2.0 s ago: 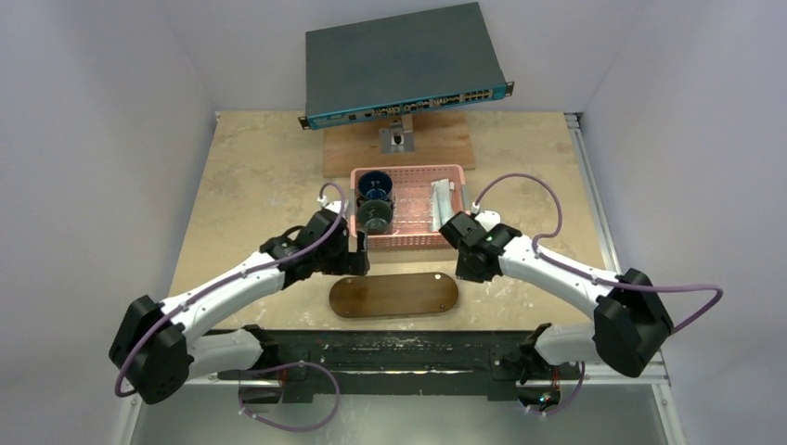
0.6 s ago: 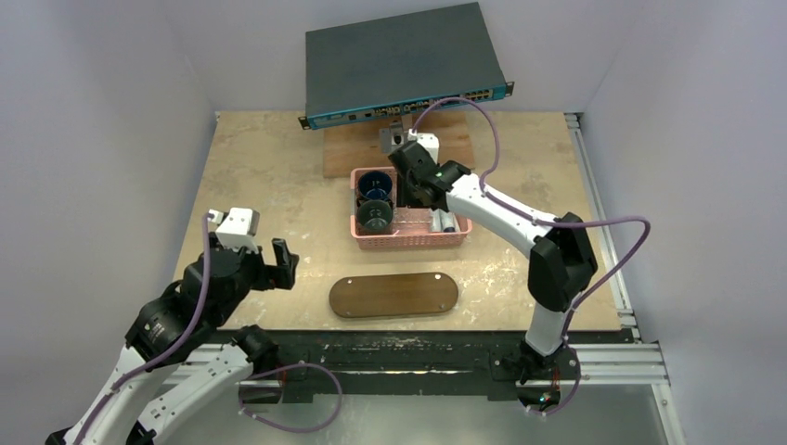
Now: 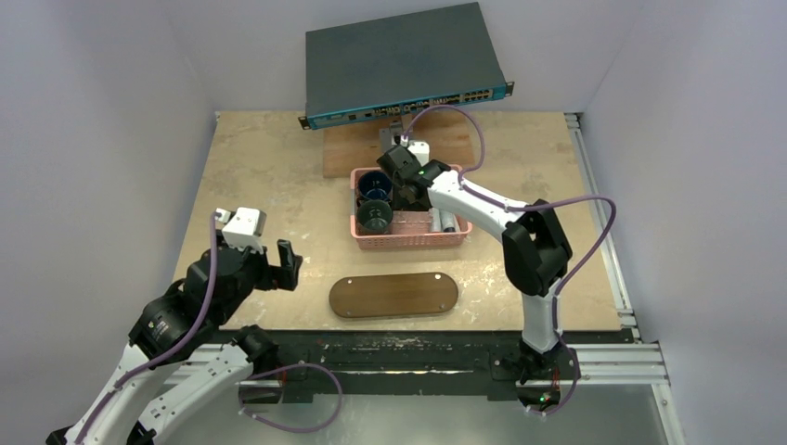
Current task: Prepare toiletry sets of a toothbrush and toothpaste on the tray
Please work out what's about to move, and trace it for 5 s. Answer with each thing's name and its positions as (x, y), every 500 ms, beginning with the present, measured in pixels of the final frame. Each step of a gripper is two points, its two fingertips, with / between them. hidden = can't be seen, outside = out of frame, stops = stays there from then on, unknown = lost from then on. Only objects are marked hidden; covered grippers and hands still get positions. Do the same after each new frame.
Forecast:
clear plastic holder: (413, 208) (413, 208) (413, 208) (414, 206) (416, 200) (418, 195) (407, 235) (398, 271) (395, 285) stops
robot's right gripper: (403, 205)/(417, 206) (407, 204)/(417, 205) (412, 208)/(416, 208) (414, 205)/(419, 205) (422, 188)/(426, 188) (424, 191)/(429, 191) (413, 233)/(418, 232) (403, 272)/(408, 271) (399, 286)/(403, 286) stops

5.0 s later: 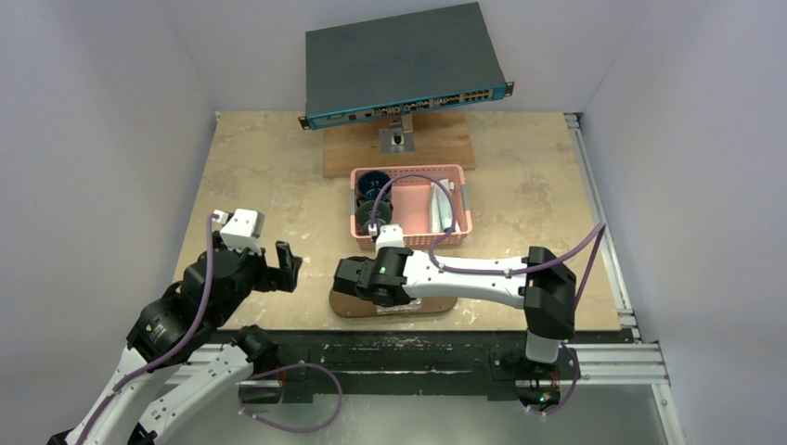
robot's right gripper: (398, 291)/(402, 290) (396, 291)/(400, 290) (394, 291)/(399, 291) (390, 290)/(399, 290) (392, 287)/(403, 286) (382, 257)/(396, 255) (389, 207)/(403, 206) (385, 205)/(399, 204) (384, 211)/(397, 209) (387, 217)/(394, 216) (391, 217)/(393, 217)

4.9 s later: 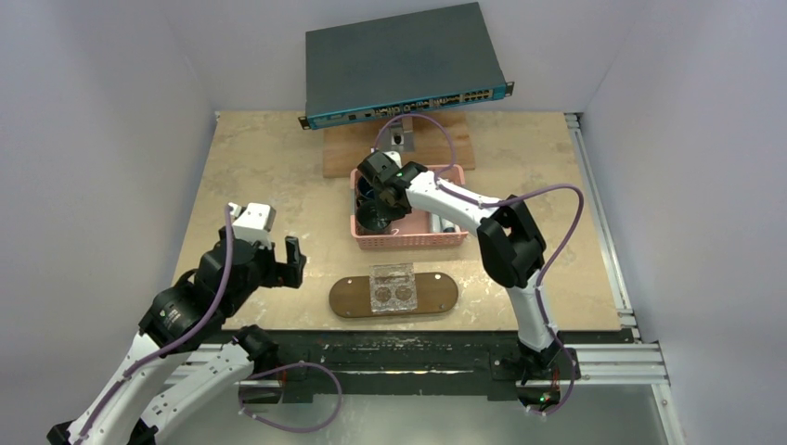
dark green mug: (374, 216) (377, 211) (375, 203) (352, 229) (345, 256) (342, 279) (342, 290) stops
robot's left gripper: (262, 249)/(304, 257) (262, 249)/(304, 257) (259, 249)/(301, 256) (251, 249)/(294, 254) (248, 249)/(291, 253) (240, 249)/(284, 251) stops
robot's right gripper: (391, 218)/(393, 217) (396, 206)/(397, 206) (397, 193)/(399, 193) (366, 221)/(367, 220) (358, 242)/(360, 241) (351, 267)/(352, 265) (352, 274)/(353, 273) (353, 274)/(354, 273) (353, 274)/(354, 273) (350, 277)/(356, 268) (348, 255)/(359, 244)

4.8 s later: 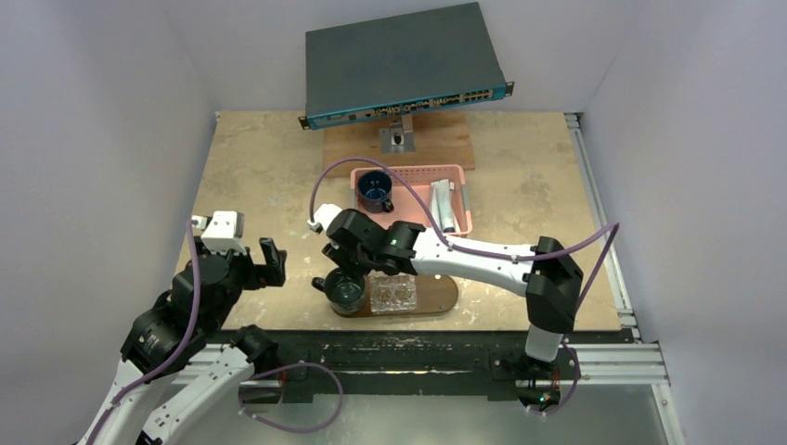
dark blue mug: (375, 191) hidden hidden hidden hidden hidden (376, 189) (379, 187) (382, 184) (412, 209) (443, 245)
robot's right gripper: (348, 267)/(357, 256) (356, 221)/(368, 211) (362, 202)/(374, 194) (353, 195)/(364, 187) (356, 197)/(367, 189) (359, 195)/(369, 187) (362, 201)/(371, 194) (365, 200)/(365, 199) (372, 189)/(373, 189) (399, 218)/(400, 217) (429, 245)/(429, 244)

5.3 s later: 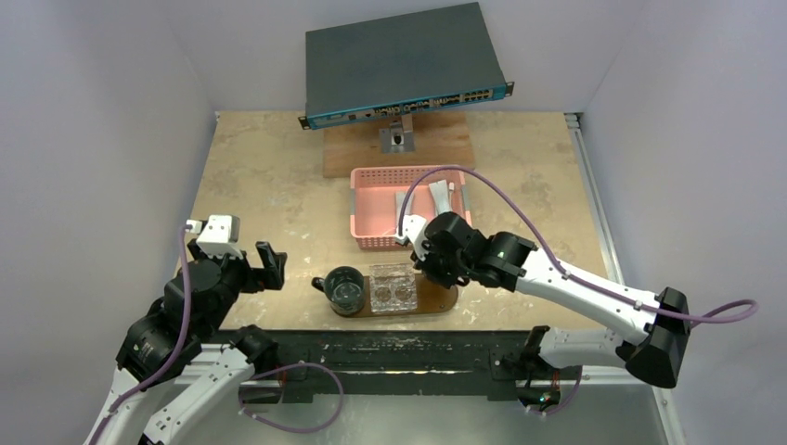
dark blue mug: (440, 268) (441, 279) stops
robot's right gripper: (430, 272)/(430, 271) (427, 284)/(428, 283) (427, 285)/(427, 285) (428, 289)/(429, 288) (424, 289)/(427, 287) (422, 289)/(428, 285) (420, 274)/(429, 268) (423, 240)/(437, 232) (428, 213)/(446, 206) (432, 205)/(451, 200) (434, 208)/(453, 203)

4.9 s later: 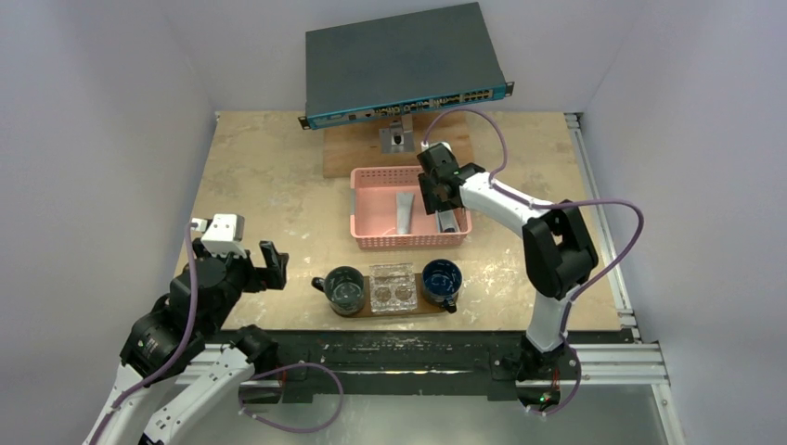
white toothpaste tube with dark cap: (444, 207) (442, 207) (441, 207) (441, 207) (441, 207) (440, 208) (430, 210) (419, 211) (407, 221) (383, 248) (366, 275)
robot's left gripper: (243, 251)/(286, 254) (243, 251)/(286, 253) (243, 251)/(286, 253) (243, 251)/(286, 253) (244, 251)/(287, 253) (244, 251)/(287, 253) (244, 251)/(287, 253) (249, 250)/(291, 255) (280, 251)/(318, 261) (306, 256)/(336, 268) (326, 269)/(350, 278)
robot's right gripper: (435, 208)/(454, 203) (434, 210)/(452, 206) (438, 208)/(446, 207) (436, 210)/(449, 207) (433, 211)/(447, 208) (438, 215)/(443, 213) (441, 207)/(442, 206) (429, 193)/(430, 193) (408, 225)/(409, 224) (389, 255)/(389, 253) (367, 277)/(367, 276)

